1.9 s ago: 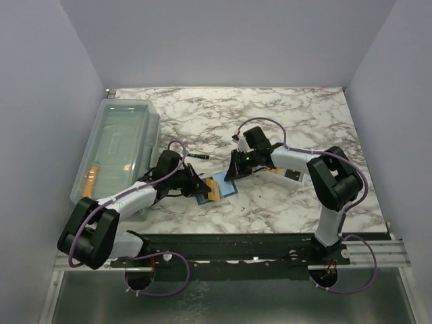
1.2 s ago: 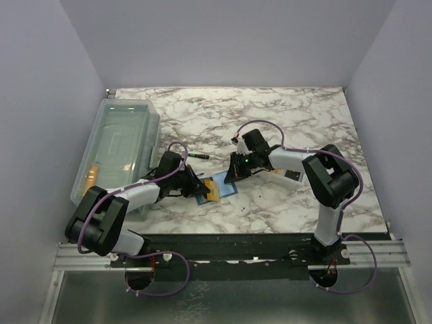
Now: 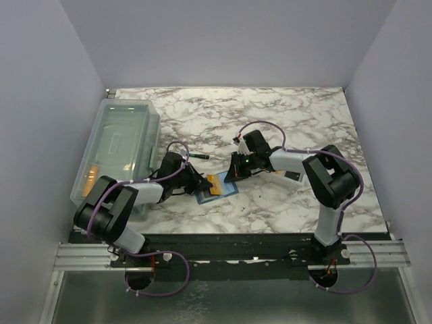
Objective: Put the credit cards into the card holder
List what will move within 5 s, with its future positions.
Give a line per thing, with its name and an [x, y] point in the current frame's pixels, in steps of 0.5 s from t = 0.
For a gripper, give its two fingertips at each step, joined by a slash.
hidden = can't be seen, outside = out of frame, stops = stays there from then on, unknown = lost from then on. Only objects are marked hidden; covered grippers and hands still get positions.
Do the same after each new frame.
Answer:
gold credit card: [214, 184] [216, 184] [221, 184] [223, 184] [226, 183] [226, 183] [226, 184] [226, 184] hidden hidden hidden
robot's left gripper: [211, 184]/[211, 184] [212, 184]/[213, 184] [218, 185]/[218, 185] [215, 186]/[220, 182] [217, 186]/[225, 181] [214, 186]/[224, 180] [201, 181]/[215, 176] [191, 192]/[202, 189] [197, 190]/[204, 188] [204, 190]/[212, 187] [193, 195]/[205, 189]
robot's right gripper: [226, 181]/[226, 181] [232, 183]/[233, 183] [232, 184]/[232, 184] [235, 184]/[235, 184] [235, 185]/[235, 185] [235, 185]/[236, 185] [231, 183]/[242, 184] [220, 175]/[234, 178] [219, 179]/[229, 184] [212, 174]/[220, 180] [211, 178]/[216, 182]

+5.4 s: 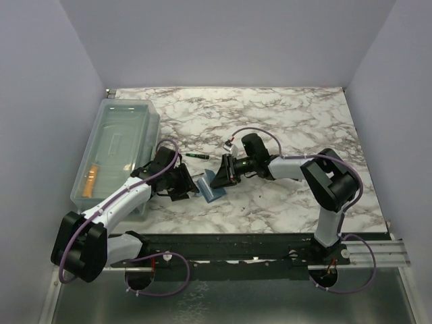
robot's left gripper: [189, 196]/[199, 191] [193, 192]/[198, 189] [194, 192]/[197, 190] [195, 192]/[196, 192] [197, 188]/[198, 188] [202, 184]/[202, 184] [203, 183]/[203, 183] [203, 183]/[204, 183] [204, 181]/[204, 181] [206, 178]/[206, 178] [197, 180]/[209, 175]
robot's right gripper: [211, 186]/[213, 187] [212, 190]/[213, 191] [212, 191]/[214, 192] [212, 192]/[213, 192] [211, 191]/[212, 191] [209, 190]/[211, 191] [213, 179]/[217, 179] [212, 179]/[212, 179] [212, 180]/[212, 180] [208, 183]/[209, 183] [209, 183]/[214, 183]

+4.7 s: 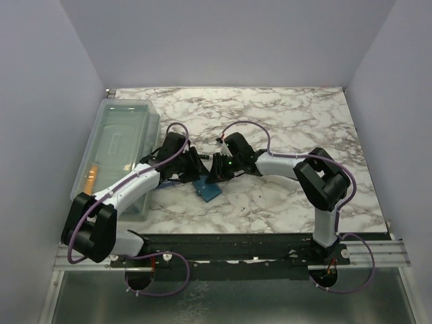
blue card holder: [207, 188] [219, 190] [223, 199] [218, 194] [213, 189] [216, 189] [219, 187] stops
robot's left gripper: [200, 178]/[209, 173] [197, 174]/[211, 169] [204, 184]/[216, 180] [200, 198]/[211, 192] [205, 206]/[213, 199] [205, 198]/[210, 194] [204, 181]/[214, 178] [211, 180]/[219, 177] [217, 183]/[220, 182] stops
robot's right gripper: [207, 183]/[210, 183] [215, 189]/[224, 189] [230, 210]/[239, 211] [224, 211]/[232, 212] [224, 177]/[234, 179] [224, 190]/[228, 191] [221, 213]/[230, 215] [230, 183]/[236, 183] [230, 191]/[231, 191] [228, 179]/[234, 179] [228, 174]/[232, 173]

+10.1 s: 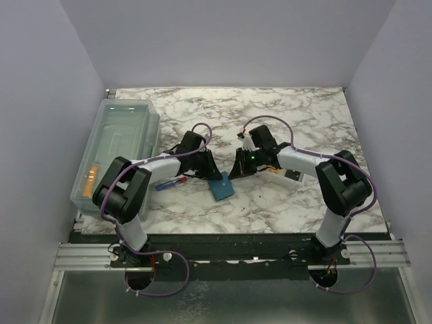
robot's left gripper: [220, 178]/[222, 177] [219, 179]/[221, 178] [220, 179]/[221, 179] [220, 179]/[222, 179] [209, 189]/[218, 186] [210, 196]/[216, 193] stops
robot's right gripper: [229, 178]/[229, 178] [231, 178]/[231, 178] [228, 181]/[228, 181] [225, 185]/[225, 185] [224, 185]/[224, 185] [223, 185]/[223, 185] [221, 185]/[221, 185] [221, 185]/[221, 185] [220, 185]/[220, 185] [219, 186]/[219, 186] [218, 188]/[218, 188]

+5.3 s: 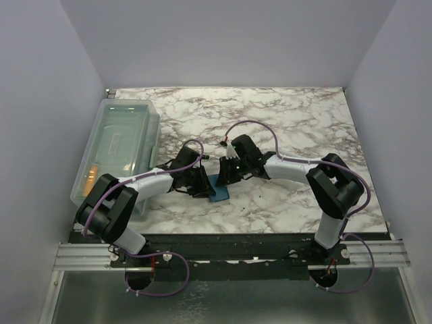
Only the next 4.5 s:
robot's right gripper: [217, 187]/[218, 187] [219, 186]/[219, 186] [222, 187]/[222, 187] [221, 187]/[221, 187] [221, 187]/[221, 187] [221, 187]/[221, 187] [221, 187]/[221, 187] [219, 187]/[219, 187] [215, 186]/[215, 186] [204, 184]/[206, 185]

